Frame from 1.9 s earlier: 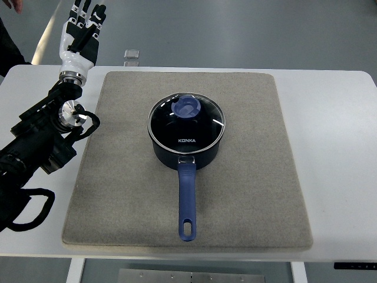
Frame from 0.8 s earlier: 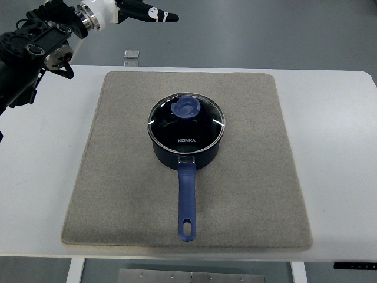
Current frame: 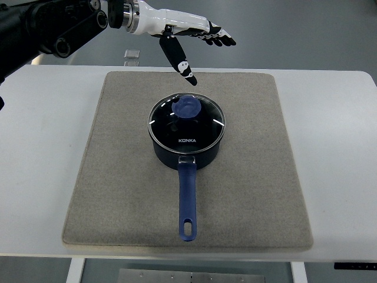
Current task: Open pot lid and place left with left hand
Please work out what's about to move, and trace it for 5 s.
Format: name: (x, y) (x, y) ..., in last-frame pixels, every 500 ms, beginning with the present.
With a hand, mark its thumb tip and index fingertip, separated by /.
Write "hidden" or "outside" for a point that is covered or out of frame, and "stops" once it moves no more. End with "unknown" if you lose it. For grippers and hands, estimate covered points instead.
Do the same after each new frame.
left robot hand: (196, 84)/(235, 44) (177, 100)/(222, 70) (169, 108)/(216, 82) (160, 114)/(209, 92) (148, 117)/(199, 101) (154, 118)/(205, 104) (154, 122)/(205, 110) (154, 125)/(205, 113) (154, 127)/(204, 115) (158, 123)/(208, 113) (162, 119)/(213, 106)

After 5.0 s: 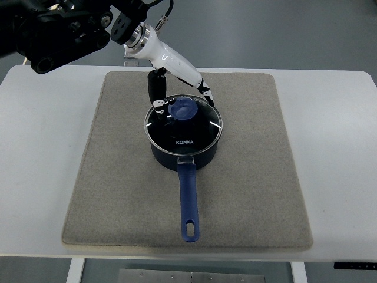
glass lid with blue knob: (183, 124) (183, 124) (183, 124) (183, 124) (183, 125) (183, 125) (182, 125) (182, 125) (184, 120) (181, 103) (158, 71)
left robot hand: (162, 119)/(213, 106) (160, 121)/(211, 109) (158, 122)/(209, 111) (157, 122)/(208, 111) (159, 121)/(208, 110) (162, 118)/(203, 110) (166, 115)/(199, 110) (167, 115)/(198, 110) (168, 111)/(199, 106) (163, 95)/(192, 89) (140, 67)/(166, 55)

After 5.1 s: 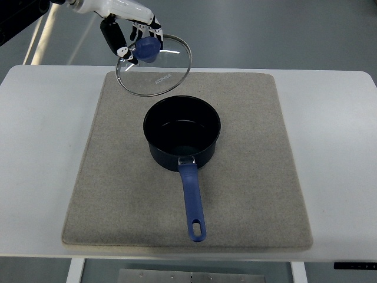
glass lid with blue knob: (154, 65) (101, 57) (96, 85) (105, 109) (116, 118) (121, 121) (119, 124) (121, 123) stops
left robot hand: (137, 62)/(161, 49) (84, 57)/(107, 40) (81, 85)/(102, 70) (90, 109)/(111, 95) (102, 117)/(123, 104) (109, 120)/(129, 108) (109, 123)/(130, 111) (109, 123)/(141, 98) (112, 92)/(132, 68) (117, 45)/(113, 31) (118, 5)/(91, 0)

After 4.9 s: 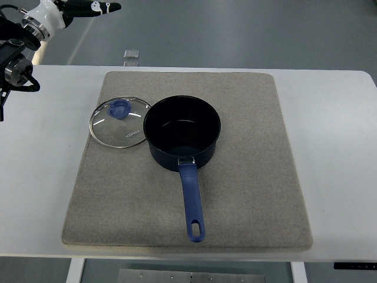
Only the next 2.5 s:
left robot hand: (121, 6)/(97, 0) (109, 9)/(85, 5) (111, 29)/(93, 24) (114, 31)/(96, 24) (114, 18)/(96, 11) (114, 9)/(95, 2)

